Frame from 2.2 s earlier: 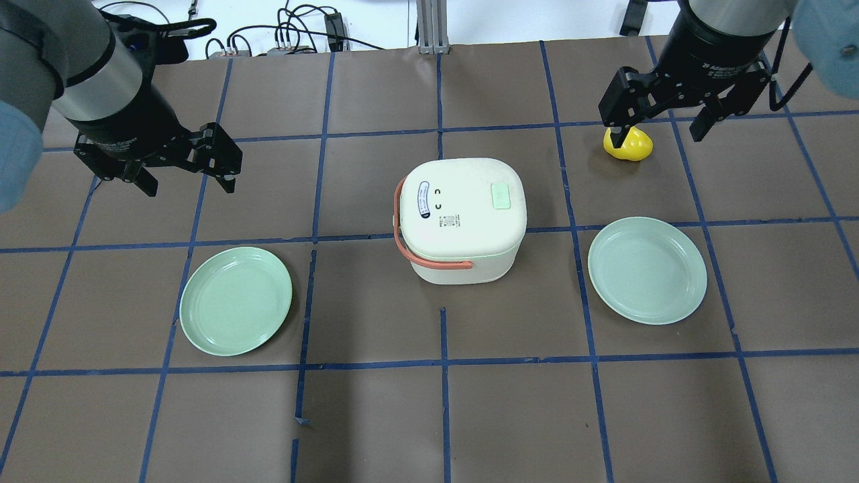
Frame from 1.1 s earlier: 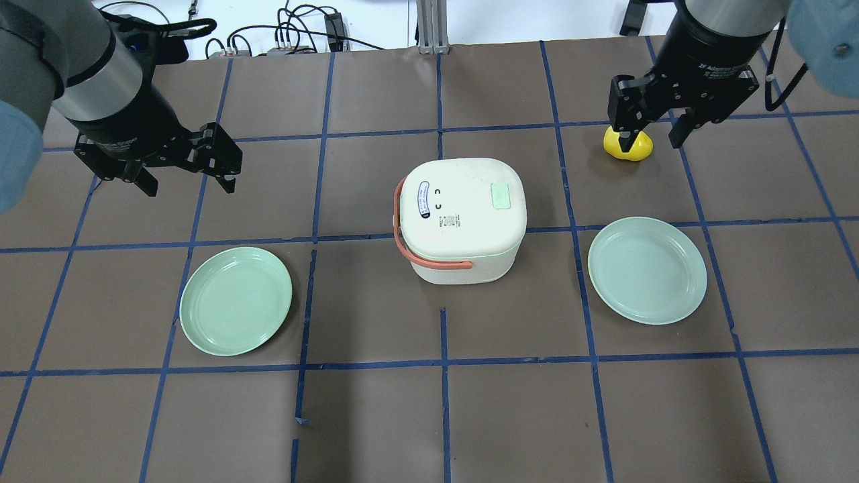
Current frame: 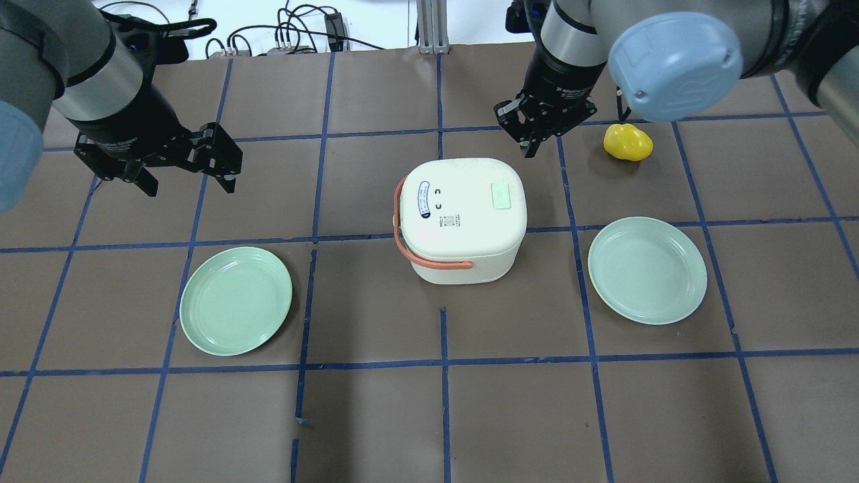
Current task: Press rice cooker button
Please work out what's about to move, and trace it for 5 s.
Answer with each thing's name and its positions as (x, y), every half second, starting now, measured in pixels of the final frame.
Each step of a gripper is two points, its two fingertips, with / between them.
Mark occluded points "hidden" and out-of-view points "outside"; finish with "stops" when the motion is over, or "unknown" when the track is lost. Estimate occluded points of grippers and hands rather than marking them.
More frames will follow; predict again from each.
robot's right gripper: (527, 152)/(527, 152) (503, 156)/(503, 156) (499, 167)/(499, 167) (503, 177)/(503, 177) (497, 184)/(497, 184) (494, 184)/(494, 184) (499, 185)/(499, 185) stops

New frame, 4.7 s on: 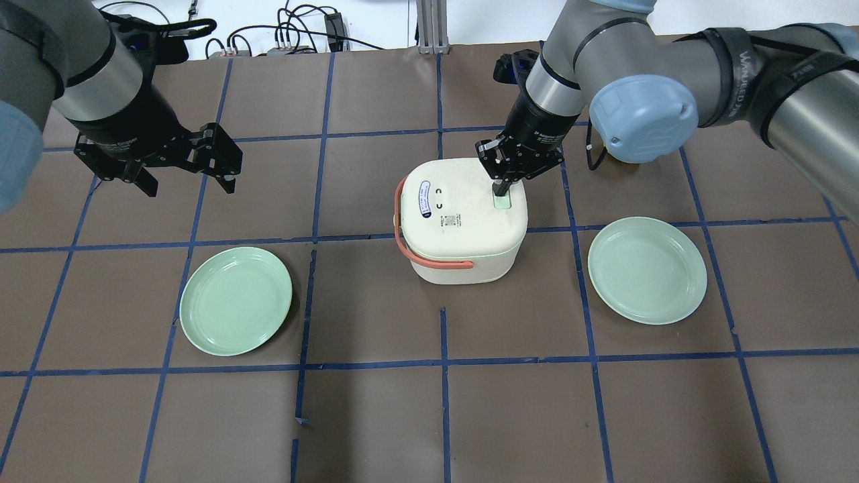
white rice cooker lid: (463, 209) (463, 209) (463, 207) (463, 205) (447, 189) (401, 174) stops
robot's right gripper: (499, 190)/(499, 190) (499, 190)/(499, 190) (498, 189)/(498, 189) (494, 180)/(502, 180) (486, 146)/(541, 144) (532, 121)/(598, 120) (587, 124)/(657, 121) (603, 142)/(674, 140) (602, 167)/(669, 165) stops

